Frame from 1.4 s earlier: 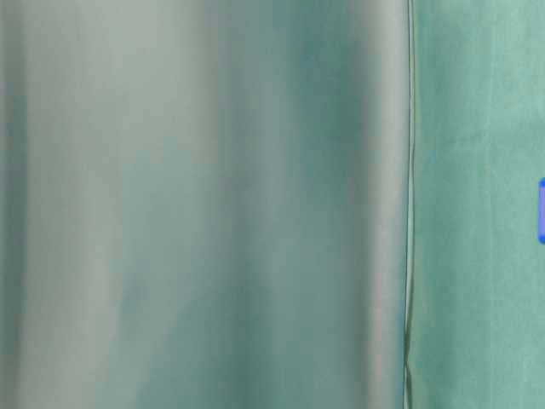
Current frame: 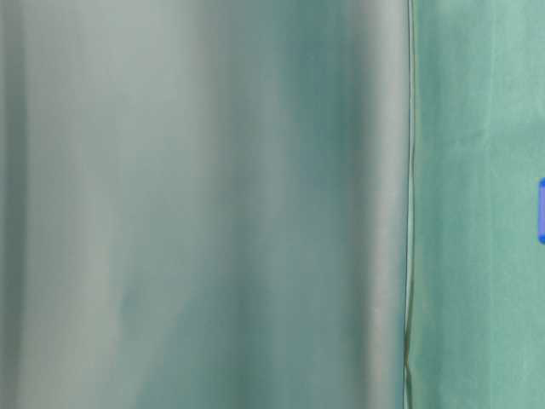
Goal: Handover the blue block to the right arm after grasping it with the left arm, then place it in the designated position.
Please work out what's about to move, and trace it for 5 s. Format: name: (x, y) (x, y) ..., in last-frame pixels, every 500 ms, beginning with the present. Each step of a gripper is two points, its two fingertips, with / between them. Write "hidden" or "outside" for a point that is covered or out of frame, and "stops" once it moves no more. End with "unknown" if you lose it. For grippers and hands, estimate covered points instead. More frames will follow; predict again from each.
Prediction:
left gripper: outside outside outside (79, 323)/(109, 300) (86, 234)/(113, 227) (118, 219)/(141, 214) (182, 217)/(196, 216) (205, 236)/(212, 226) (205, 236)/(212, 226) (205, 236)/(212, 226) (230, 231)/(232, 221)

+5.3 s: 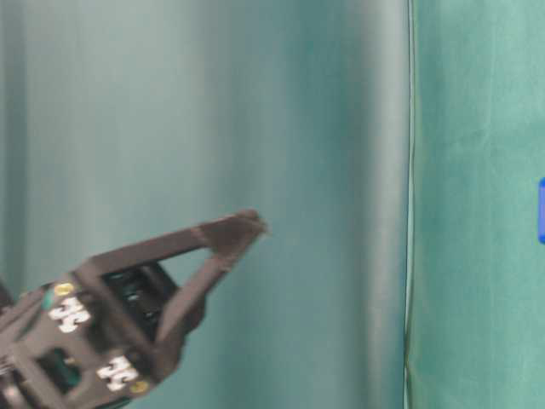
blue block: (542, 210) (542, 210) (542, 210) (542, 211) (542, 212) (541, 214) (444, 221) (309, 226) (156, 224) (121, 228) (121, 228)
left gripper: (260, 226)/(255, 216) outside outside outside outside outside outside (346, 217)/(344, 220) (184, 210)/(192, 216) (146, 213)/(160, 218) (146, 213)/(160, 218)

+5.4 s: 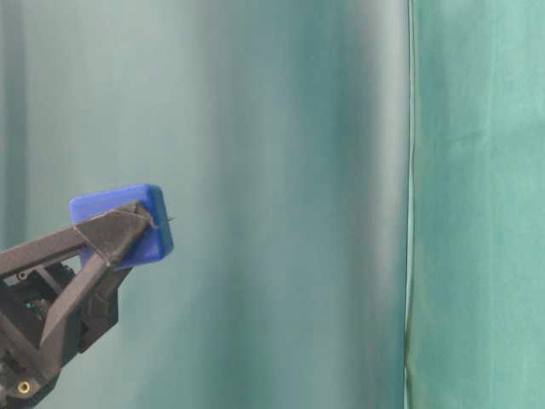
blue block: (121, 228) (119, 225) (95, 225) (75, 226) (71, 224) stops
left gripper: (146, 213)/(160, 218) (143, 210)/(158, 216) (109, 204)/(130, 208) (81, 199)/(107, 202) (75, 197)/(103, 201) stops

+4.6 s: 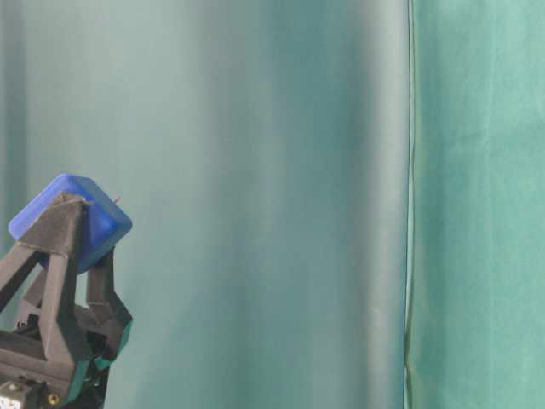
blue block: (70, 224) (68, 224) (65, 225) (62, 225) (64, 224) (71, 222) (72, 222) (67, 207) (60, 130) (63, 133) (68, 130)
left gripper: (74, 196)/(102, 200) (74, 197)/(102, 201) (74, 198)/(102, 201) (74, 199)/(102, 201) (78, 199)/(105, 201) (87, 198)/(112, 201) (87, 199)/(112, 201) (77, 218)/(111, 215) (59, 267)/(98, 254) (63, 266)/(101, 252) (71, 268)/(106, 254)
right gripper: outside outside outside (124, 242)/(12, 262) (125, 247)/(18, 264) (130, 245)/(31, 263) (131, 245)/(32, 263) (128, 230)/(32, 251) (118, 154)/(31, 176) (95, 155)/(31, 158) (67, 159)/(65, 152)

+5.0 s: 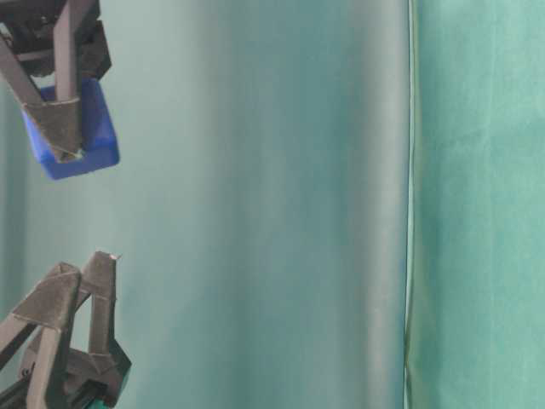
blue block: (72, 130) (74, 129) (76, 128) (81, 127) (117, 112) (135, 103) (144, 96) (162, 94) (283, 133) (434, 181) (490, 206)
right gripper: (70, 159)/(68, 152) (72, 159)/(70, 152) (74, 159)/(73, 152) (80, 157)/(79, 151) (126, 142)/(122, 140) (147, 133)/(143, 133) (158, 126)/(152, 127) (178, 124)/(171, 126) (310, 160)/(298, 160) (470, 208)/(452, 205) outside

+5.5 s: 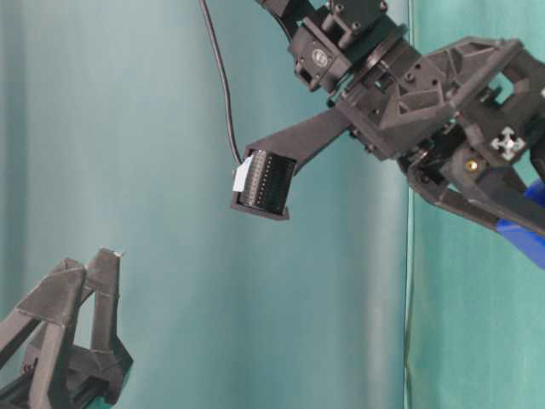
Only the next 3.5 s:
blue block: (530, 225) hidden hidden hidden (543, 178) stops
right gripper: outside outside outside outside (287, 169)/(279, 173) (158, 131)/(160, 137) (121, 116)/(134, 126) (123, 116)/(136, 125)

